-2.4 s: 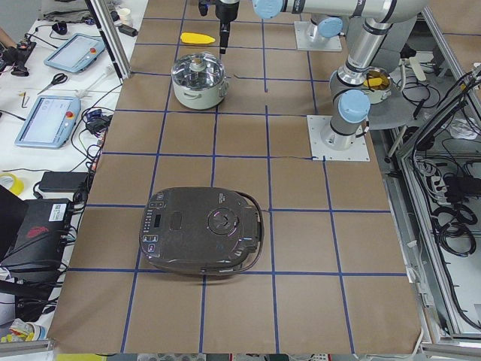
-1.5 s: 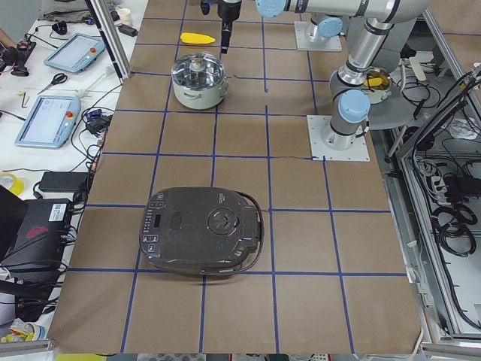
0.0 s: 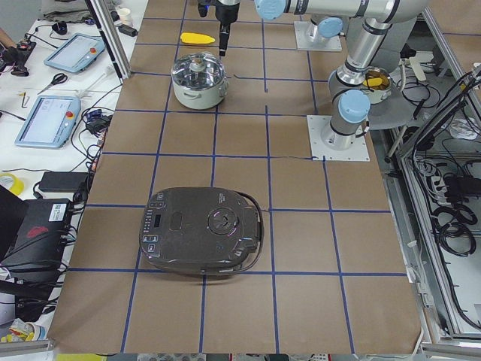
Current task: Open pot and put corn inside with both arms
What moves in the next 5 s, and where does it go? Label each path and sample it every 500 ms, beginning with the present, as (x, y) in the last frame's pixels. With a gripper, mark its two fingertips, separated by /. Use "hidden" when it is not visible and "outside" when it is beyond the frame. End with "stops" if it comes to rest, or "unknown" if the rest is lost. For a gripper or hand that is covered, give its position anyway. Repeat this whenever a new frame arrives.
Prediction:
glass pot lid: (198, 70) (198, 70) (198, 70) (198, 70) (198, 70) (198, 70) (194, 69) (191, 68) (189, 74) (192, 108) (197, 135)
yellow corn cob: (198, 38) (198, 38) (198, 38) (198, 38) (198, 38) (198, 38) hidden hidden hidden (191, 28) (191, 38)
robot's left gripper: (222, 58)/(223, 43) (212, 70)/(213, 55) (190, 75)/(191, 60) (182, 72)/(183, 58) (189, 72)/(190, 59) (196, 74)/(197, 63) (196, 72)/(197, 65) (195, 70)/(196, 63) (186, 72)/(186, 64) (183, 105)/(184, 96) (198, 137)/(200, 128)
robot's right gripper: outside outside (214, 12)/(216, 2) (199, 31)/(201, 21) (191, 44)/(194, 35) (191, 49)/(194, 39) (191, 48)/(193, 42) (190, 38)/(191, 34) (193, 23)/(194, 19) (189, 27)/(189, 27) (183, 54)/(183, 54)

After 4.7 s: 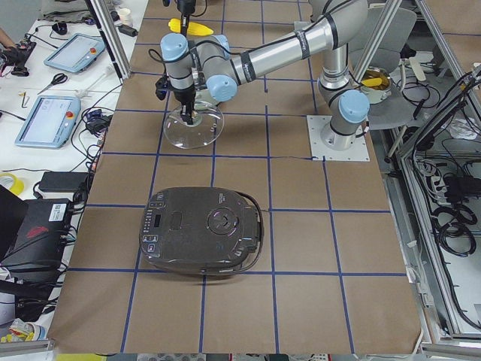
glass pot lid: (193, 125) (201, 144) (207, 156) stops
yellow corn cob: (191, 28) (190, 47) (193, 66) (199, 79) stops
robot's left gripper: (190, 124)/(192, 115) (200, 151)/(202, 142) (205, 155)/(207, 147) (206, 155)/(209, 147) (204, 154)/(208, 139) (200, 118)/(206, 102) (220, 67)/(222, 52) (232, 55)/(234, 42) (228, 50)/(229, 36) (225, 51)/(225, 36) (225, 52)/(225, 37)
robot's right gripper: (184, 41)/(184, 40) (184, 64)/(184, 63) (184, 76)/(185, 71) (186, 73)/(188, 62) (195, 55)/(198, 44) (210, 24)/(214, 14) (217, 7)/outside outside outside outside outside

